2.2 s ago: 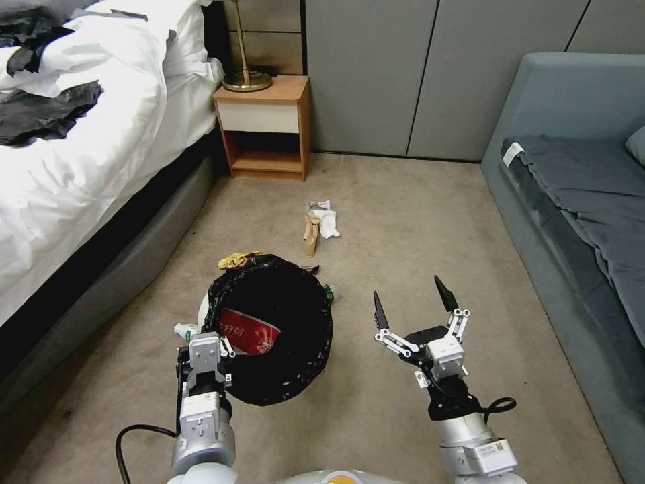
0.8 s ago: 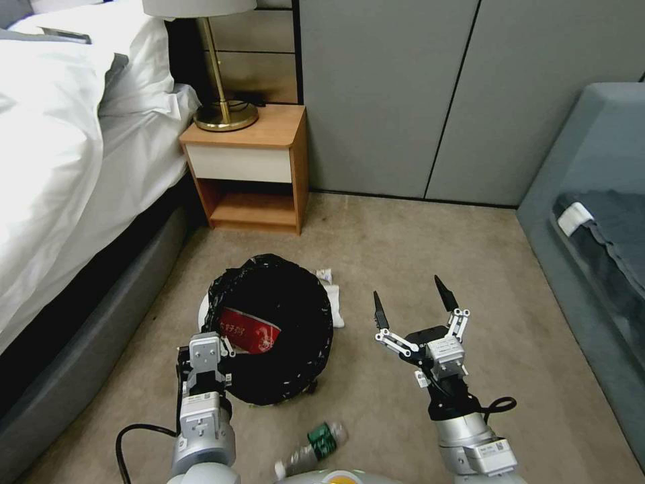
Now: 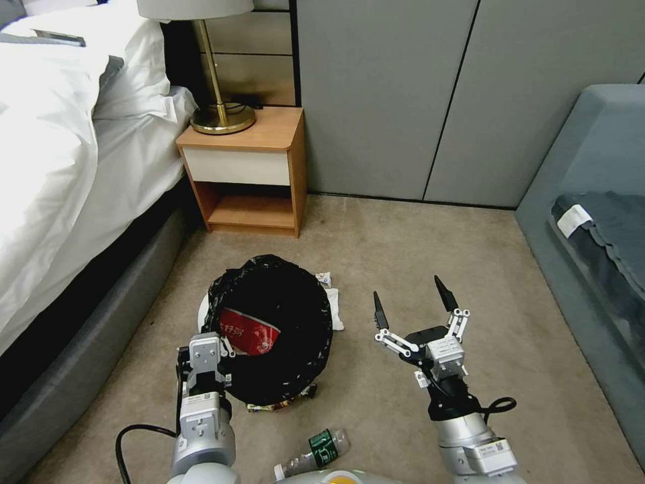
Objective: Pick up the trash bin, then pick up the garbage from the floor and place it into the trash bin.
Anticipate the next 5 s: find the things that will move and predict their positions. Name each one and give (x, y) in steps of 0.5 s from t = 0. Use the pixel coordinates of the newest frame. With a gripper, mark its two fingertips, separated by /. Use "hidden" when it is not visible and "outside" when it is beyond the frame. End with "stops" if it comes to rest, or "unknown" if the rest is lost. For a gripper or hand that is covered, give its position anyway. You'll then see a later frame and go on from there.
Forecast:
trash bin with black liner: (267, 329) (267, 329) (267, 329) (267, 329) (266, 320) (263, 322) (251, 325) (234, 323) (234, 319) (238, 320) (242, 321)
robot's left gripper: (210, 316)/(210, 316) (210, 316)/(210, 316) (210, 316)/(210, 316) (210, 316)/(210, 316) (206, 307)/(206, 307) (205, 309)/(206, 309) (191, 317)/(191, 317) (172, 315)/(172, 314) (174, 314)/(174, 313) (179, 313)/(179, 313) (183, 315)/(184, 315)
robot's right gripper: (434, 279)/(376, 295) (434, 279)/(376, 295) (434, 279)/(376, 295) (434, 279)/(376, 295) (432, 270)/(374, 284) (436, 250)/(378, 263) (408, 250)/(356, 277) (349, 279)/(325, 323) (315, 342)/(317, 392) (322, 386)/(338, 437) (326, 402)/(342, 455)

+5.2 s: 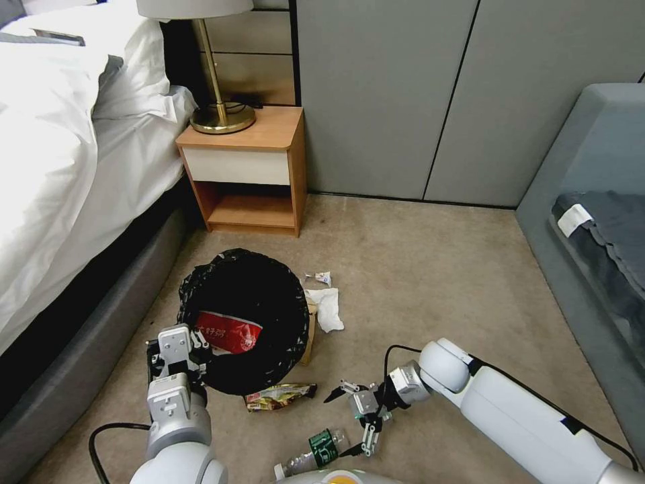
clear plastic bottle with green label: (313, 453) (313, 453) (313, 453) (313, 452) (312, 449) (310, 447) (306, 446) (300, 445) (293, 444) (291, 446) (302, 433)
robot's right gripper: (326, 404)/(342, 455) (331, 404)/(345, 455) (338, 401)/(351, 449) (335, 395)/(346, 441) (323, 391)/(333, 436) (313, 395)/(324, 440) (305, 403)/(317, 448) (302, 407)/(315, 452) (301, 421)/(308, 445) (305, 429)/(309, 443) (315, 414)/(316, 429)

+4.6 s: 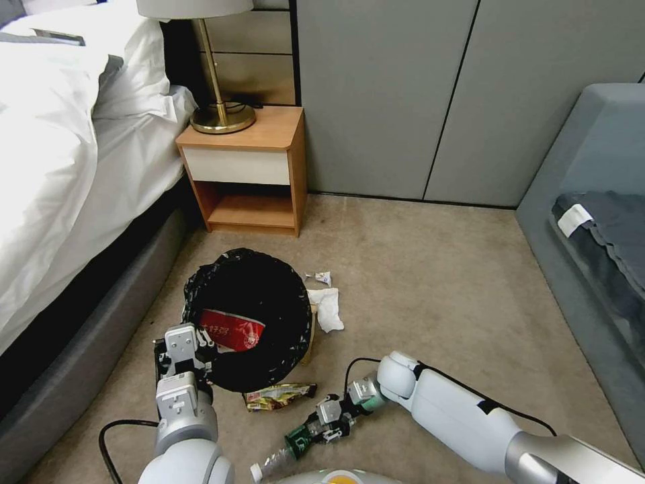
trash bin with black liner: (248, 321) (244, 322) (243, 320) (247, 322) (256, 330) (261, 332) (262, 329) (261, 325) (262, 327) (253, 334) (239, 328)
clear plastic bottle with green label: (290, 447) (305, 430) (345, 374) (375, 273) (341, 231) (273, 291) (263, 311) (262, 314) (251, 334) (240, 346) (228, 340)
robot's left gripper: (188, 314)/(189, 314) (185, 314)/(186, 314) (184, 312)/(184, 312) (187, 313)/(188, 313) (202, 319)/(203, 319) (207, 320)/(208, 320) (206, 316)/(206, 316) (206, 314)/(206, 314) (206, 316)/(207, 316) (198, 326)/(198, 326) (180, 325)/(180, 325)
robot's right gripper: (306, 428)/(310, 442) (326, 413)/(327, 428) (362, 367)/(361, 380) (405, 267)/(395, 274) (358, 233)/(345, 245) (295, 308)/(285, 322) (290, 318)/(281, 332) (300, 312)/(279, 345) (311, 301)/(279, 347) (367, 232)/(314, 272) (430, 268)/(374, 281)

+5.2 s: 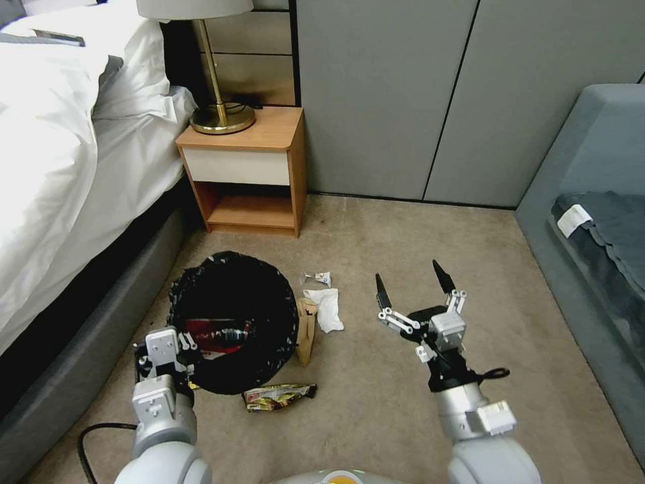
trash bin with black liner: (233, 323) (234, 316) (235, 309) (237, 301) (240, 308) (241, 310) (243, 311) (244, 311) (245, 312) (247, 315) (248, 318)
clear plastic bottle with green label: (223, 335) (225, 329) (228, 323) (231, 318) (230, 324) (232, 326) (233, 326) (235, 326) (236, 327) stops
gold and brown snack wrapper: (279, 396) (279, 396) (279, 396) (279, 396) (279, 396) (277, 397) (276, 397) (279, 387) (293, 351) (318, 296) (342, 241)
robot's left gripper: (173, 316)/(173, 315) (169, 306)/(170, 306) (172, 294)/(173, 294) (180, 298)/(180, 298) (182, 303)/(182, 303) (183, 306)/(184, 306) (186, 306)/(187, 306) (186, 306)/(186, 306) (187, 307)/(188, 307) (175, 307)/(176, 307) (175, 305)/(176, 305)
robot's right gripper: (432, 262)/(378, 276) (369, 278)/(334, 312) (308, 353)/(299, 398) (285, 373)/(279, 417) (287, 373)/(279, 415) (296, 372)/(289, 408) (295, 380)/(290, 404) (295, 385)/(293, 394) (302, 376)/(301, 376) (315, 367)/(315, 367) (362, 283)/(362, 283)

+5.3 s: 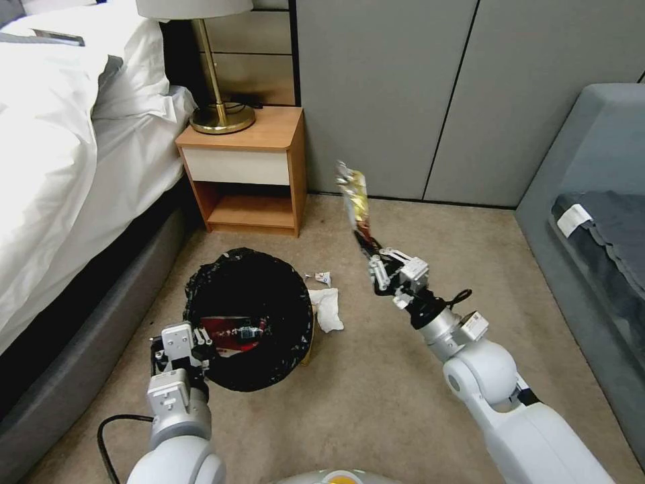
trash bin with black liner: (249, 320) (255, 326) (258, 324) (254, 319) (254, 323) (251, 326) (245, 326) (234, 319) (231, 316) stops
clear plastic bottle with green label: (238, 333) (244, 340) (245, 337) (244, 331) (243, 337) (240, 340) (235, 340) (225, 333) (222, 330) stops
gold and brown snack wrapper: (357, 208) (260, 264) (245, 315) (259, 339) (260, 358) (260, 361) (255, 360) (246, 353) (244, 350) stops
crumpled brown paper bag: (305, 330) hidden hidden hidden hidden hidden (305, 330) (305, 330) (305, 342) (302, 375) (300, 403)
white paper tissue: (326, 309) (326, 309) (326, 309) (326, 309) (326, 309) (326, 309) (326, 309) (326, 309) (325, 319) (325, 348) (326, 373)
robot's left gripper: (191, 313)/(191, 312) (202, 318)/(202, 318) (202, 317)/(202, 317) (196, 312)/(197, 312) (198, 317)/(198, 317) (196, 321)/(196, 321) (186, 319)/(186, 319) (174, 315)/(175, 315) (170, 312)/(171, 312) (169, 309)/(170, 309) (169, 307)/(170, 307)
robot's right gripper: (352, 233)/(352, 233) (262, 303)/(262, 303) (258, 333)/(257, 333) (281, 326)/(266, 348) (294, 306)/(261, 351) (359, 239)/(305, 270) (443, 268)/(381, 278) (433, 285)/(377, 295) (427, 284)/(372, 293) (424, 284)/(369, 294) (422, 276)/(366, 290)

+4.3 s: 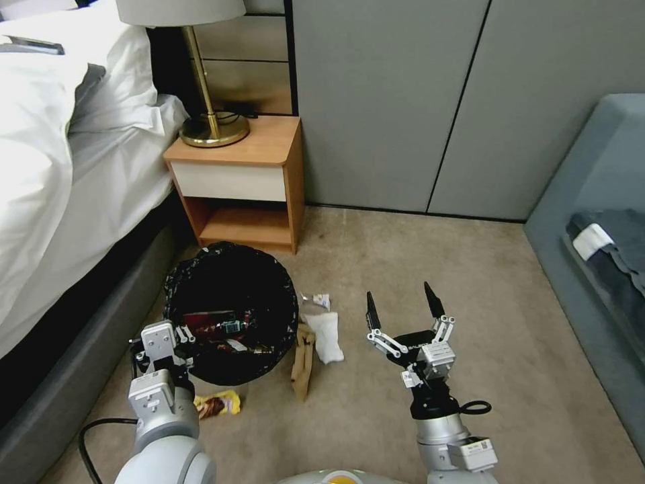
trash bin with black liner: (231, 314) (232, 314) (231, 307) (231, 303) (232, 304) (234, 305) (236, 306) (238, 307) (238, 308) (242, 309) (246, 311)
clear plastic bottle with green label: (223, 328) (223, 328) (222, 321) (223, 317) (224, 318) (226, 319) (228, 320) (230, 321) (230, 323) (233, 324) (237, 324)
gold and brown snack wrapper: (244, 348) (245, 348) (244, 341) (245, 337) (246, 337) (247, 339) (249, 339) (251, 340) (251, 341) (254, 343) (258, 345)
crumpled brown paper bag: (303, 361) (301, 396) (300, 403) (300, 403) (301, 403) (302, 402) (304, 400) (304, 393) (309, 373) (323, 304) (337, 235)
white paper tissue: (324, 336) (325, 367) (326, 371) (326, 371) (326, 371) (326, 371) (326, 371) (326, 371) (326, 370) (326, 367) (327, 364)
robot's left gripper: (170, 310)/(171, 310) (171, 310)/(171, 310) (168, 302)/(169, 302) (170, 299)/(171, 299) (171, 304)/(171, 304) (173, 305)/(174, 305) (176, 304)/(177, 303) (178, 305)/(179, 305) (178, 305)/(178, 305) (171, 308)/(171, 308) (182, 302)/(183, 301)
robot's right gripper: (424, 285)/(369, 295) (423, 282)/(367, 294) (400, 278)/(351, 292) (352, 333)/(315, 347) (326, 374)/(291, 392) (313, 376)/(280, 392) (312, 381)/(290, 392) (305, 373)/(301, 375) (306, 370)/(305, 370) (355, 330)/(355, 330) (386, 203)/(386, 203)

